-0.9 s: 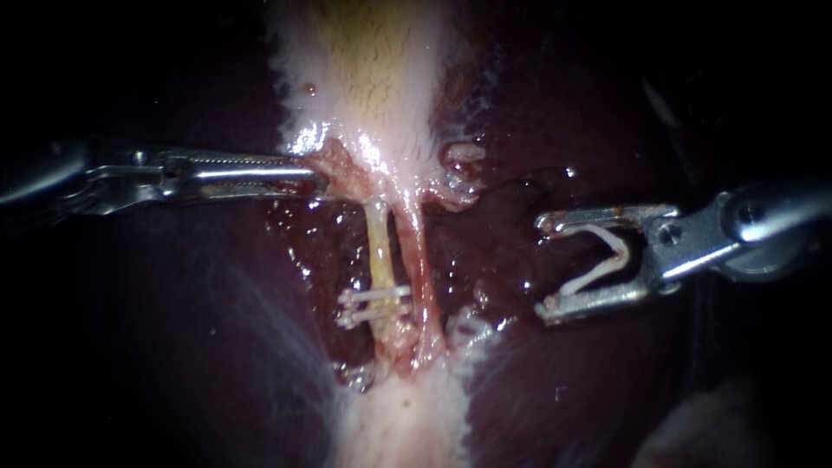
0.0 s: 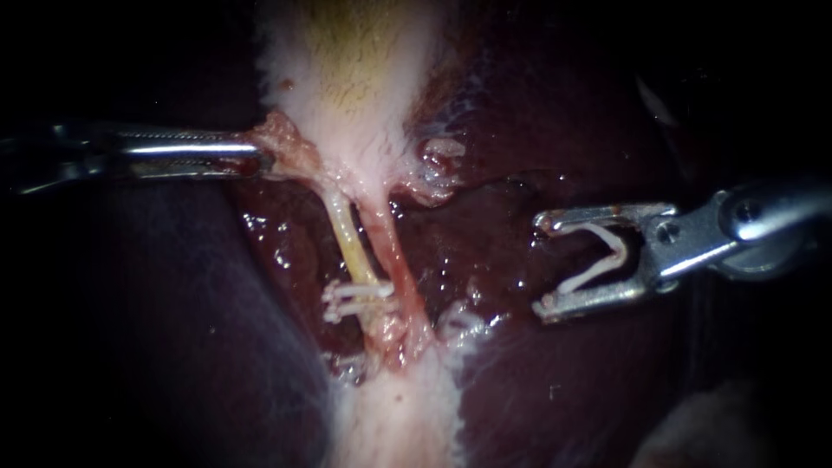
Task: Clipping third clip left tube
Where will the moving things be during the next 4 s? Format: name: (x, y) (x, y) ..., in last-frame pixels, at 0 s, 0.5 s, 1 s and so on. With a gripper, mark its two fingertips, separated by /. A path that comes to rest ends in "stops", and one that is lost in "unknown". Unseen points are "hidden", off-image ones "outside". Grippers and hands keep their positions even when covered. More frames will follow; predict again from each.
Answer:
white surgical clip: (590, 260) (511, 256) (416, 265) (399, 245) (373, 236) (340, 240) (325, 221) (328, 207) (325, 200)
yellowish tube: (355, 255) (355, 255) (355, 255) (352, 255) (350, 255) (347, 256) (342, 241) stops
right gripper: (537, 222)/(536, 311) (458, 222)/(449, 308) (373, 234)/(361, 316) (359, 218)/(348, 290) (337, 211)/(324, 277) (307, 218)/(289, 281) (286, 204)/(261, 263) (282, 192)/(265, 242) (278, 199)/(277, 213)

